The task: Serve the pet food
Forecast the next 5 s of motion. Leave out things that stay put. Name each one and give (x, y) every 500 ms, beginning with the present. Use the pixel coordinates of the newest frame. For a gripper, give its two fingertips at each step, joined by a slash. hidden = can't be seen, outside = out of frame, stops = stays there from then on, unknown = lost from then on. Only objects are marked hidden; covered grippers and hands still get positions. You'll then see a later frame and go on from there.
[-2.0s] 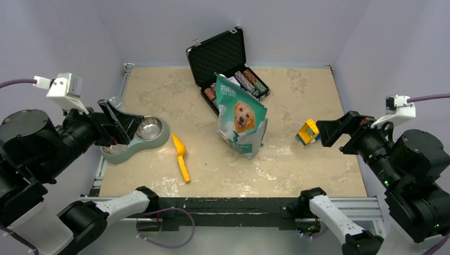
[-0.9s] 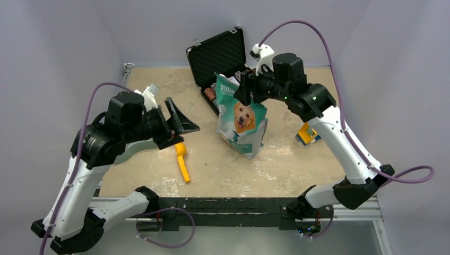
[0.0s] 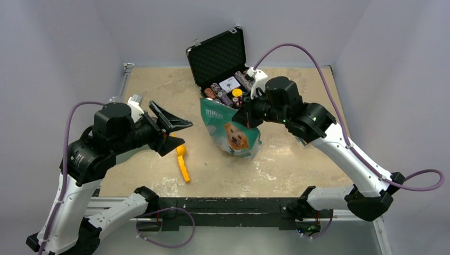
teal pet food bag with dog picture: (232, 130) (225, 138) (226, 138) (226, 139) (227, 139) (227, 139) (227, 139) (227, 139) (228, 139) (229, 137) (229, 135)
robot's left gripper: (185, 139)/(193, 123) (192, 135)/(196, 116) (202, 126)/(204, 118) (203, 127)/(203, 127) (203, 127)/(203, 127) (204, 126)/(204, 126) (203, 127)/(203, 127) (203, 127)/(203, 127) (204, 125)/(204, 125) (206, 123)/(206, 123) (207, 120)/(207, 120)
robot's right gripper: (232, 119)/(232, 119) (216, 136)/(216, 136) (217, 135)/(217, 135) (217, 128)/(221, 122) (206, 133)/(209, 128) (211, 130)/(212, 128) (215, 134)/(218, 128) (206, 132)/(209, 127) (209, 130)/(209, 130) (214, 128)/(217, 125) (218, 128)/(219, 126)

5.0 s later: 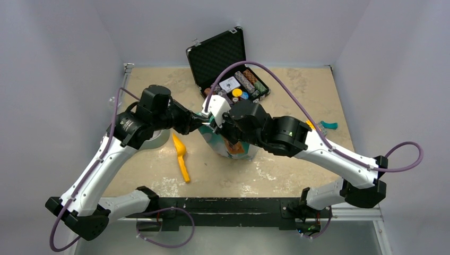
robot's left gripper: (207, 120)/(207, 120) (206, 121)/(207, 117) (210, 124)/(214, 110) (220, 119)/(223, 106) (213, 120)/(214, 108) (218, 117)/(219, 113) (221, 118)/(222, 115) (219, 119)/(219, 119) (221, 118)/(221, 118) (226, 116)/(226, 116) (225, 117)/(225, 117)
robot's right gripper: (218, 128)/(219, 126) (218, 124)/(218, 124) (226, 117)/(226, 117) (226, 117)/(226, 117) (225, 117)/(225, 117) (225, 117)/(225, 117) (224, 117)/(224, 117) (225, 115)/(225, 115) (233, 100)/(235, 98) (230, 117)/(234, 114) (225, 119)/(227, 117)

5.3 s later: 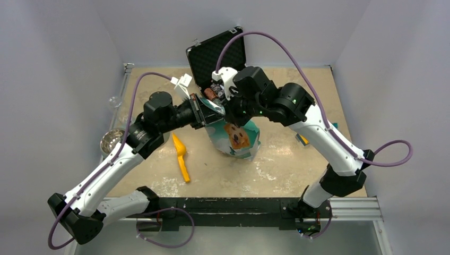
robot's right gripper: (227, 119)/(227, 119) (237, 100)/(237, 100) (234, 108)/(244, 102) (220, 129)/(226, 124) (228, 120)/(231, 117) (229, 117)/(229, 117) (230, 114)/(230, 114) (230, 113)/(230, 113) (228, 113)/(228, 113) (227, 112)/(227, 112) (234, 96)/(234, 96)

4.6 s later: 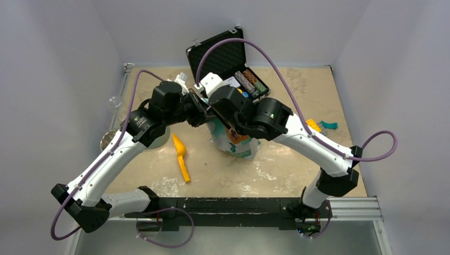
robot's left gripper: (220, 115)/(220, 115) (218, 119)/(218, 119) (218, 116)/(218, 116) (218, 116)/(218, 116) (217, 117)/(217, 117) (217, 117)/(217, 117) (217, 117)/(217, 117) (217, 117)/(219, 115) (220, 112)/(220, 112) (217, 112)/(217, 112) (214, 126)/(214, 126)
robot's right gripper: (227, 109)/(227, 109) (239, 91)/(239, 91) (218, 119)/(223, 113) (219, 119)/(224, 113) (220, 119)/(225, 114) (222, 115)/(222, 115) (222, 115)/(222, 115) (222, 115)/(222, 115) (223, 113)/(223, 113) (222, 110)/(222, 110) (234, 89)/(234, 89)

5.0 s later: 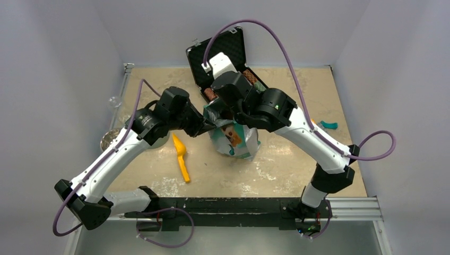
teal pet food bag with dog picture: (233, 130) (232, 131) (235, 129) (251, 126) (273, 137) (260, 148) (258, 154) (259, 150) (285, 145) (274, 148) (264, 154)
robot's left gripper: (214, 126)/(214, 126) (216, 120)/(216, 120) (213, 124)/(213, 124) (245, 108)/(245, 108) (250, 116)/(250, 116) (202, 146)/(210, 147) (208, 150)/(214, 147) (247, 158)/(252, 153) (272, 143)/(276, 138) (219, 144)/(227, 139) (206, 151)/(216, 147)
robot's right gripper: (234, 90)/(234, 90) (227, 109)/(240, 99) (228, 105)/(230, 104) (274, 96)/(274, 96) (290, 104)/(290, 104) (239, 133)/(239, 133) (243, 148)/(243, 148) (247, 130)/(247, 130) (273, 127)/(273, 127) (253, 132)/(253, 132) (242, 142)/(242, 142)

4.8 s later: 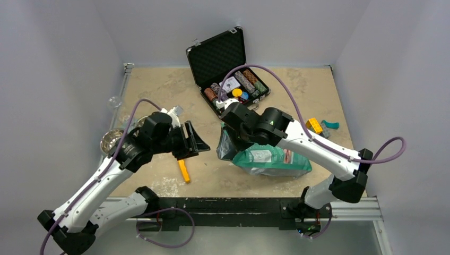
teal pet food bag with dog picture: (264, 154) (265, 154) (262, 154) (256, 155) (258, 154) (258, 154) (259, 151) (262, 151) (270, 154) (275, 150) (272, 151)
robot's left gripper: (199, 153)/(210, 148) (218, 148)/(229, 144) (212, 148)/(212, 148) (214, 147)/(214, 147) (219, 142)/(219, 142) (217, 146)/(217, 146) (209, 148)/(214, 147) (209, 159)/(210, 158) (258, 170)/(258, 170) (271, 166)/(272, 165) (234, 153)/(238, 150)
robot's right gripper: (237, 144)/(237, 144) (241, 143)/(241, 143) (225, 150)/(225, 150) (233, 144)/(233, 144) (244, 138)/(244, 138) (244, 136)/(244, 136) (245, 134)/(245, 134) (254, 139)/(254, 139) (254, 141)/(254, 141) (263, 145)/(263, 145) (257, 144)/(257, 144)

